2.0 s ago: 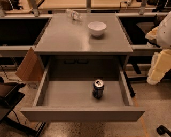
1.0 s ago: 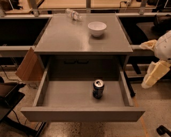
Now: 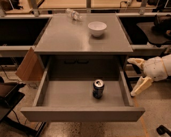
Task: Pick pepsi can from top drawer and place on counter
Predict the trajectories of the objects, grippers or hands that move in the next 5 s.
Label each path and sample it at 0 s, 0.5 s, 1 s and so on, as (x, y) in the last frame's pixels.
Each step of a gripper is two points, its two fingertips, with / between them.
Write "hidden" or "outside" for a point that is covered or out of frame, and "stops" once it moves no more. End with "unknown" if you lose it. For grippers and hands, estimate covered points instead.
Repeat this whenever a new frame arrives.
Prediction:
white gripper with yellow fingers: (132, 95)/(128, 60) (129, 94)/(125, 61) (121, 94)/(119, 63) (112, 94)/(112, 66) (103, 94)/(104, 68) (99, 97)/(99, 71) (95, 97)/(94, 74) (91, 94)/(91, 79) (91, 92)/(91, 80) stops

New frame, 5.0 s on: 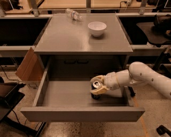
dark blue pepsi can: (96, 90) (96, 90) (96, 90) (96, 90) (96, 90) (96, 90) (96, 90) (96, 90) (96, 90) (94, 88) (87, 82)
white gripper with yellow fingers: (91, 92)/(91, 81) (91, 92)/(91, 81) (91, 92)/(91, 81) (91, 92)/(91, 81) (91, 92)/(91, 81) (91, 92)/(91, 81) (91, 92)/(91, 81) (91, 93)/(91, 80) (92, 97)/(91, 78) (89, 96)/(88, 74) (78, 88)/(79, 70)

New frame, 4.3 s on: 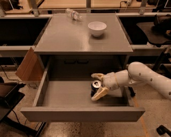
dark blue pepsi can: (96, 90) (89, 84) (82, 78) (72, 67) (53, 33) (53, 21) (61, 20) (68, 26) (71, 30) (71, 32) (70, 32)
white gripper with yellow fingers: (92, 99)/(92, 75) (82, 91)/(82, 71) (71, 82)/(73, 67) (57, 68)/(61, 56) (36, 32)/(40, 18) (38, 17)/(43, 6) (49, 14)/(56, 5) (58, 19)/(64, 13) (61, 23)/(67, 18) (62, 26)/(68, 20) (61, 25)/(68, 20)

